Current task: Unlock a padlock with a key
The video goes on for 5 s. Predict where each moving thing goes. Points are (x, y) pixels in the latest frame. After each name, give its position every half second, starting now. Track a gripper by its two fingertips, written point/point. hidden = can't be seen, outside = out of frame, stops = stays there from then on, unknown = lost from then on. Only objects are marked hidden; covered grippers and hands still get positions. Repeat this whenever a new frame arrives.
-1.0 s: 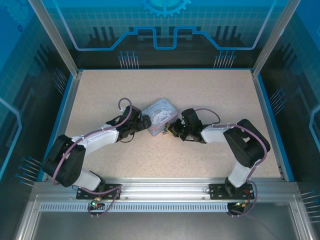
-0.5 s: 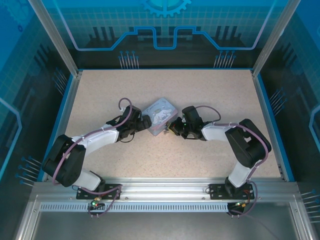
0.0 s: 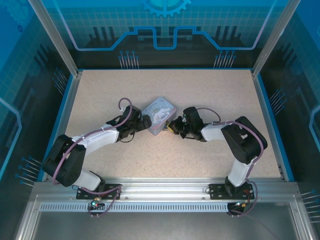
small blue padlock with keys: (167, 126) (182, 124) (198, 122) (201, 125) (204, 131) (205, 132) stops
robot's left gripper: (129, 124)/(145, 119) (129, 124)/(145, 119) (129, 124)/(145, 119) (126, 117)/(143, 112) (123, 117)/(140, 112) (123, 117)/(140, 112) (122, 117)/(139, 112) (115, 109)/(133, 105) (102, 101)/(122, 102) (99, 116)/(117, 116) (102, 111)/(119, 111)
robot's right gripper: (169, 125)/(169, 126) (176, 127)/(176, 127) (196, 122)/(197, 122) (203, 126)/(203, 126) (207, 131)/(207, 131) (208, 133)/(209, 136) (213, 129)/(220, 143) (226, 107)/(235, 122) (227, 102)/(244, 110) (217, 116)/(235, 120) (216, 112)/(234, 115)

